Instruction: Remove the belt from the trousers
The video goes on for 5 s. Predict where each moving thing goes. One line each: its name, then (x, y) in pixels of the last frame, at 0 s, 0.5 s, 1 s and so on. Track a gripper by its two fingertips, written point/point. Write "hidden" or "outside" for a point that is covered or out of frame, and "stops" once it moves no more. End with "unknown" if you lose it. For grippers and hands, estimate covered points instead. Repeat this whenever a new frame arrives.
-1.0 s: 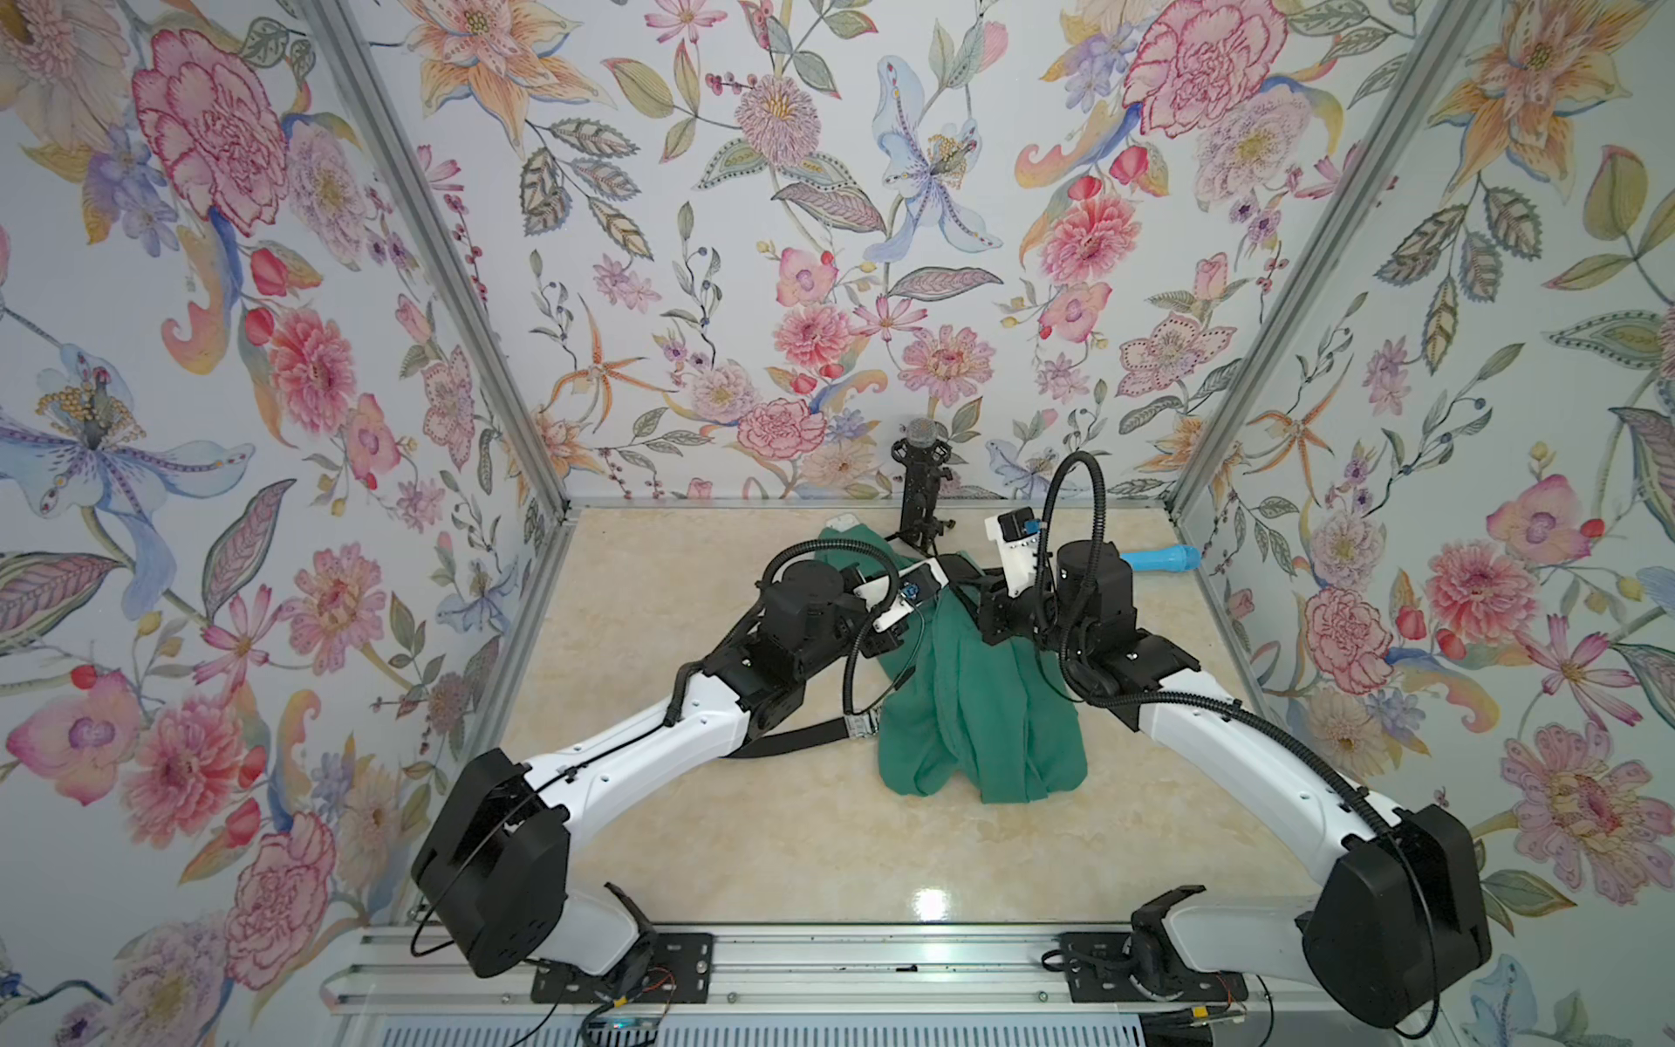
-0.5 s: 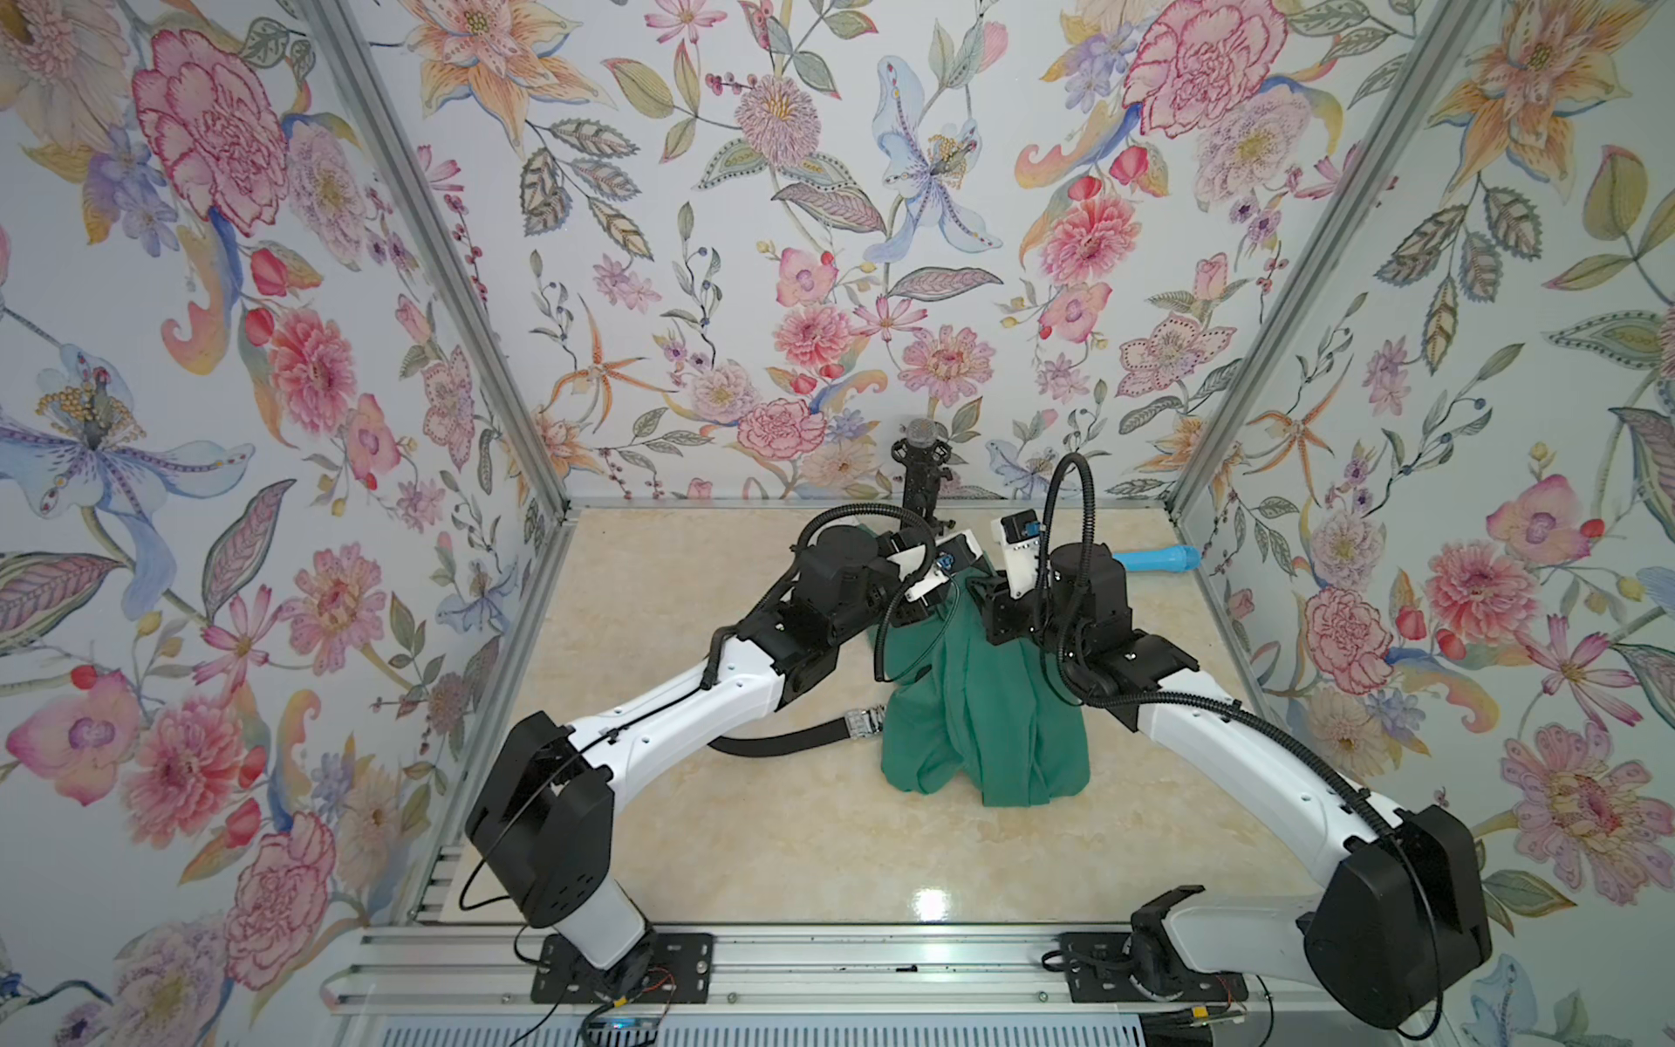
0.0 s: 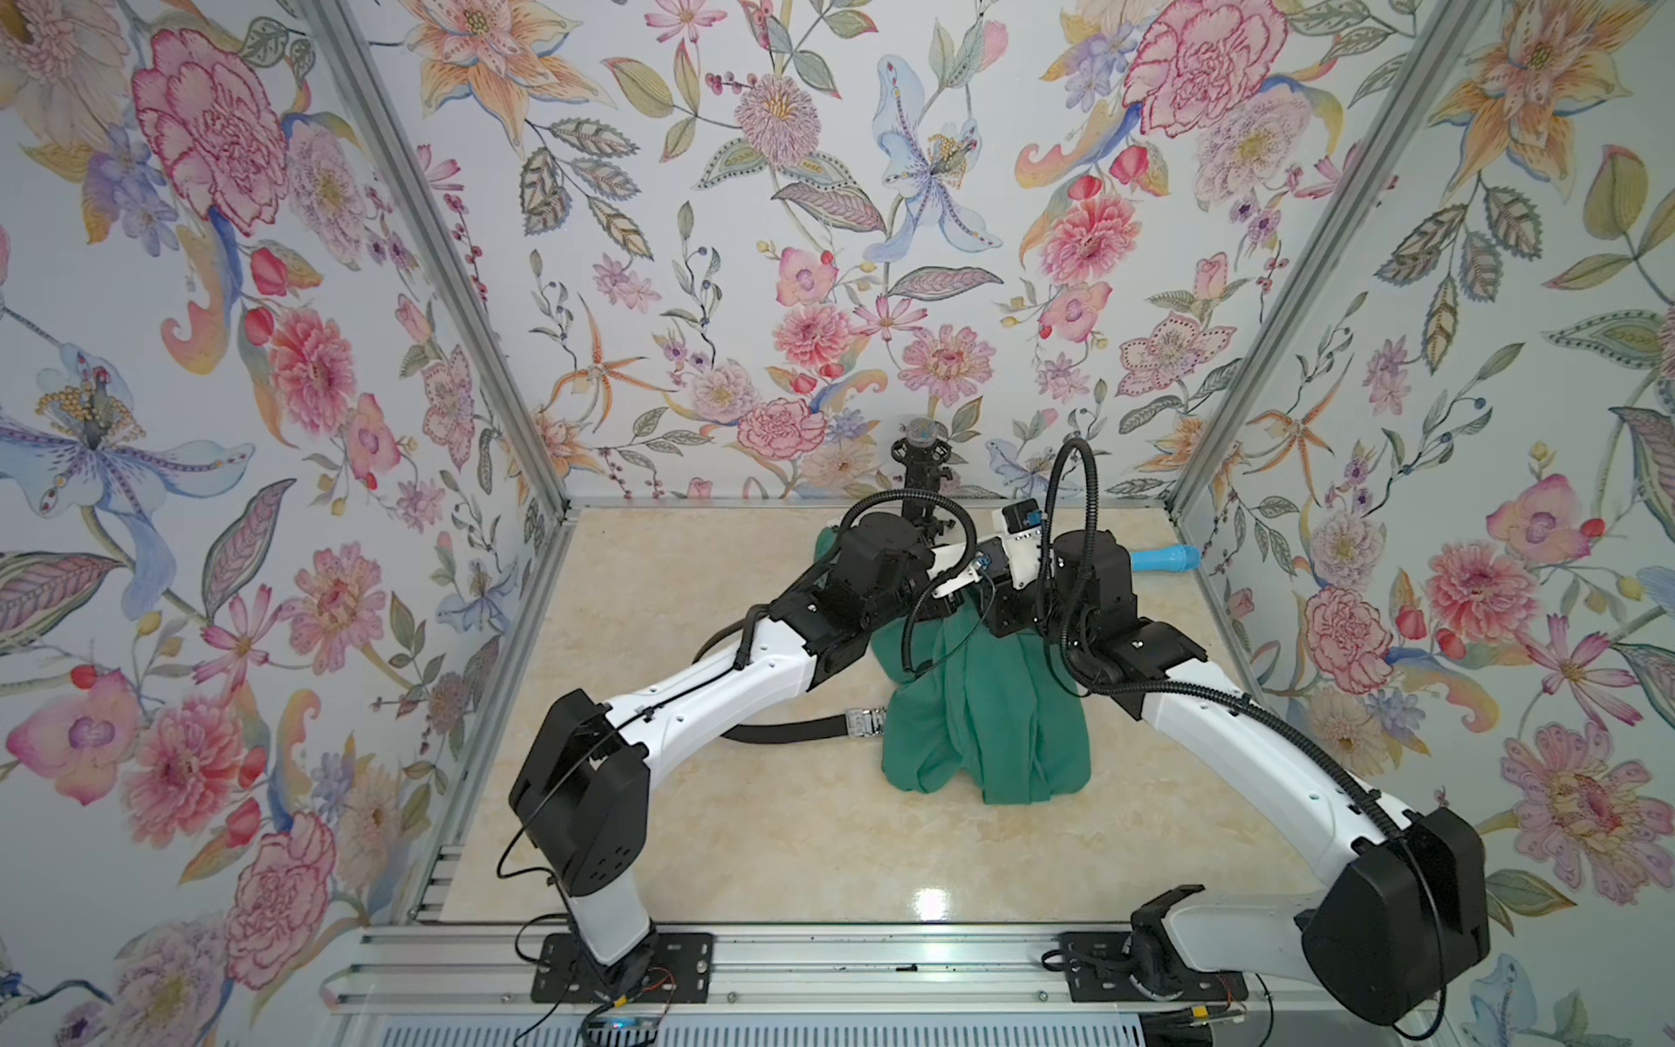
black belt with silver buckle: (827, 652) (827, 652) (827, 647) (827, 644) (827, 647) (827, 652) (825, 652) (820, 650) (788, 639) (765, 653) (756, 670)
robot's left gripper: (965, 549)/(966, 552) (949, 555)/(951, 558) (926, 551)/(928, 554) (918, 546)/(932, 571) (945, 536)/(962, 575) (967, 564)/(970, 571) (959, 566)/(962, 573) (932, 555)/(935, 562) (843, 520)/(849, 527) (798, 541)/(804, 546) (806, 547)/(850, 597)
robot's right gripper: (962, 578)/(989, 568) (944, 572)/(979, 558) (970, 576)/(997, 572) (991, 563)/(1002, 561) (983, 580)/(994, 577) (973, 586)/(985, 583) (970, 585)/(993, 579) (998, 586)/(1025, 586) (1001, 584)/(1028, 585) (1011, 575)/(1051, 575) (1038, 580)/(1095, 583)

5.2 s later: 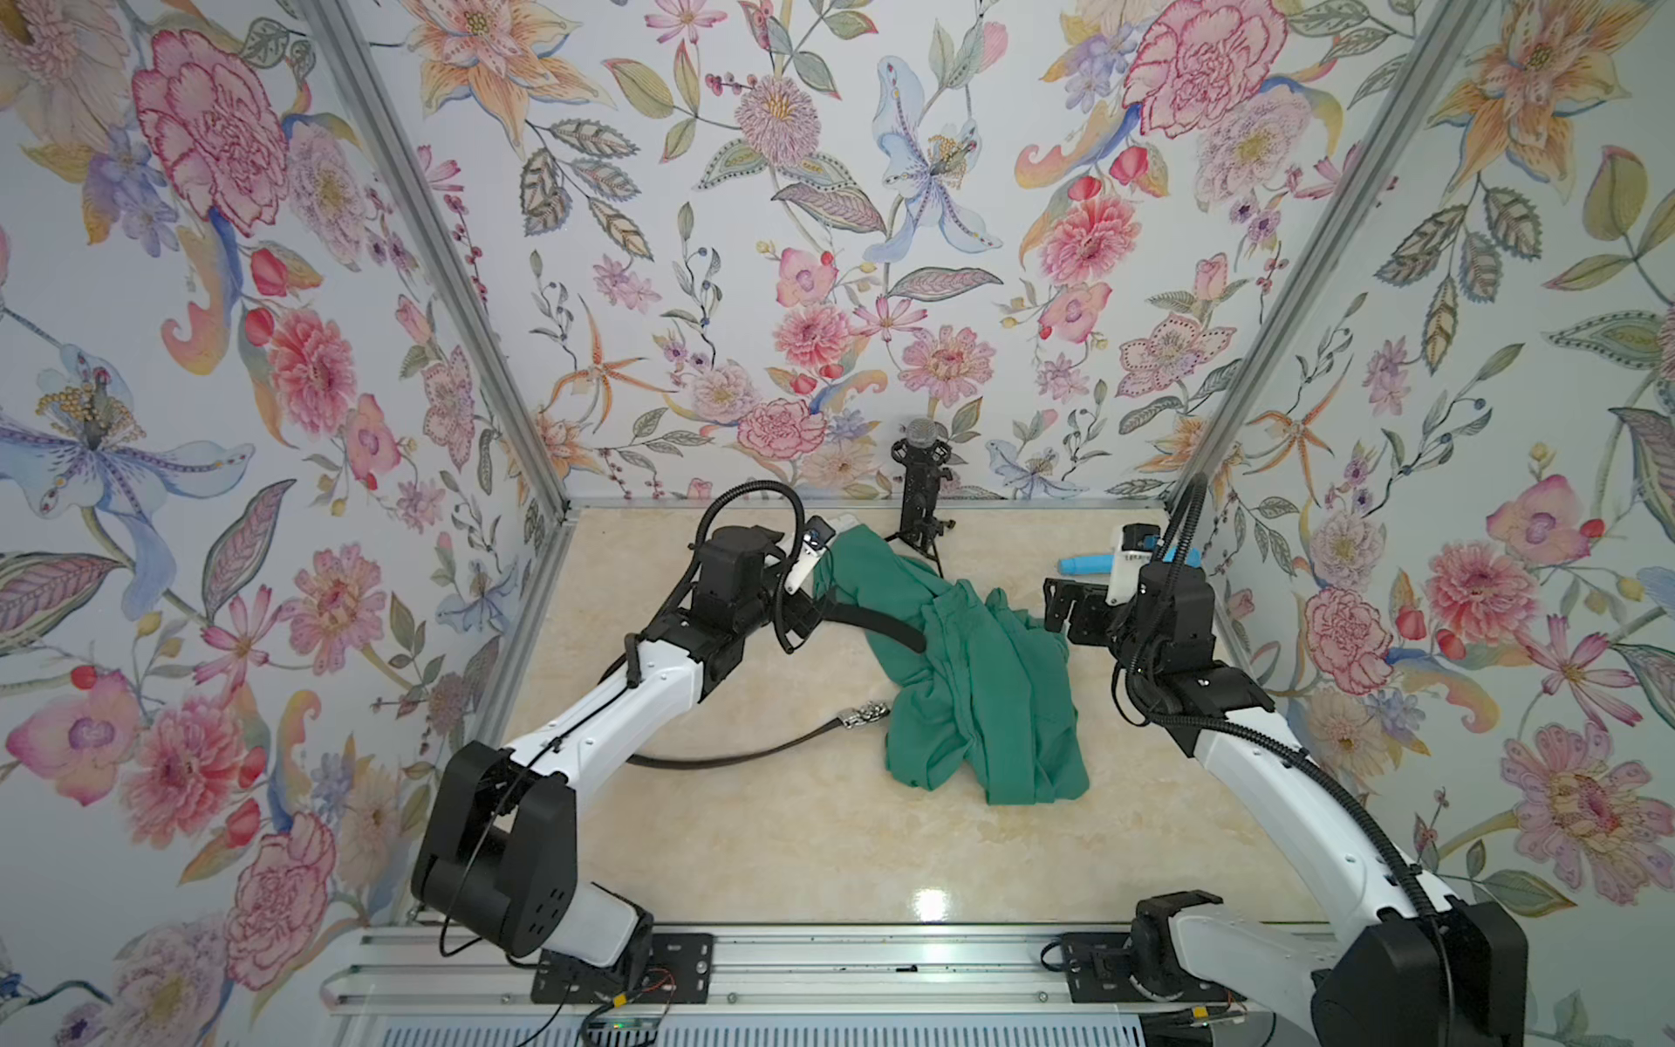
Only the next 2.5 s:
robot's left gripper: (783, 538)/(831, 586) (669, 565)/(733, 591) (610, 626)/(678, 631) (589, 643)/(659, 640) stops
robot's right gripper: (1047, 583)/(1114, 589) (1061, 642)/(1129, 648) (1069, 667)/(1137, 669) (1075, 643)/(1142, 647) stops

